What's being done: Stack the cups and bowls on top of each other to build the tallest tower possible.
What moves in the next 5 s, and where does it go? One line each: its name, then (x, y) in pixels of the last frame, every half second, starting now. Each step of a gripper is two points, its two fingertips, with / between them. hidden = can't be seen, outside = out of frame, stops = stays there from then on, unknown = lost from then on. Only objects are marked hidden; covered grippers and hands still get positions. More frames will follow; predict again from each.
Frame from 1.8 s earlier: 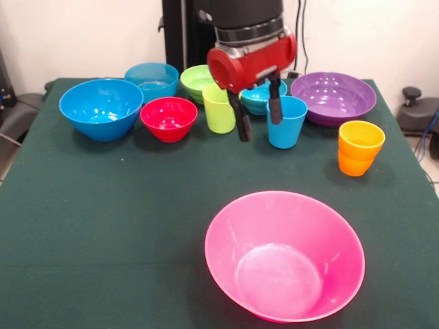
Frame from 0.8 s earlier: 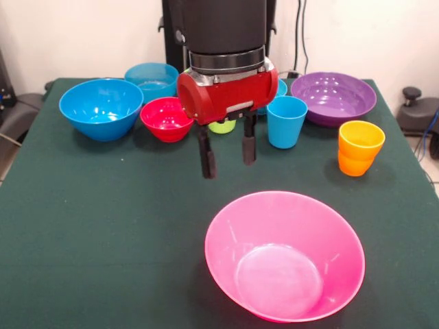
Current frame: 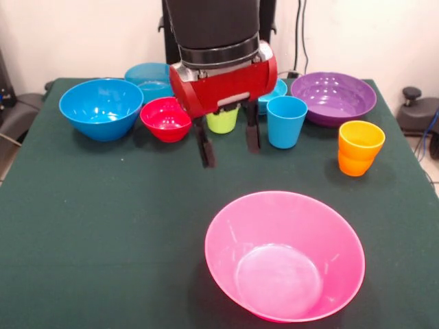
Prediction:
large pink bowl: (285, 257) (285, 257) (285, 257) (285, 257) (285, 257) (275, 255) (238, 240) (227, 225) (218, 213) (199, 190) (191, 172)
gripper: (256, 145)/(224, 157) (243, 148)/(212, 156) (248, 175)/(218, 181) (268, 200)/(239, 207) (268, 228)/(239, 236) (249, 218)/(221, 224) (233, 191)/(208, 196) (223, 192)/(199, 197) (213, 192)/(189, 197) (186, 183)/(164, 189) (166, 184)/(145, 192)

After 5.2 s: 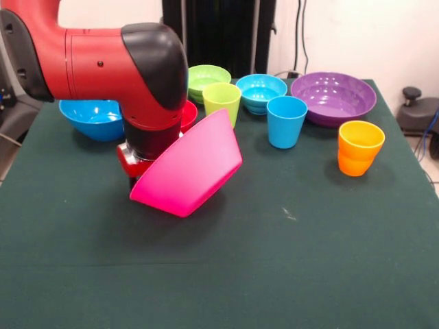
large pink bowl: (188, 165) (197, 165) (229, 159) (234, 159) (233, 163) (238, 162) (253, 161) (253, 161) (253, 161) (252, 159) (245, 152)
gripper: (166, 184)/(145, 193) (161, 192)/(140, 200) (155, 247)/(134, 254) (260, 257)/(245, 257) (171, 253)/(144, 261) (173, 175)/(152, 186) (197, 153)/(176, 165) (209, 120)/(186, 132) (221, 141)/(199, 154) (247, 170)/(229, 183) (250, 190)/(233, 203)

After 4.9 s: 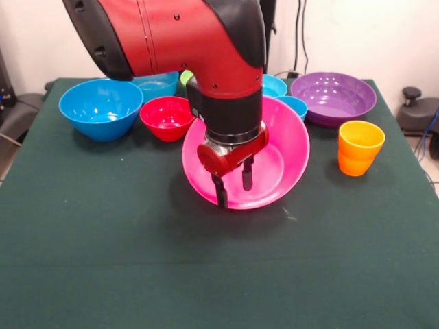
large pink bowl: (246, 151) (245, 155) (248, 164) (237, 164) (274, 159) (275, 165) stops
gripper: (251, 188)/(233, 201) (245, 197)/(227, 210) (227, 208)/(209, 220) (190, 217)/(170, 228) (176, 220)/(156, 231) (193, 216)/(173, 227) (213, 150)/(192, 161) (220, 133)/(198, 145) (254, 160)/(235, 173) (276, 169)/(259, 182) (266, 168)/(250, 180)

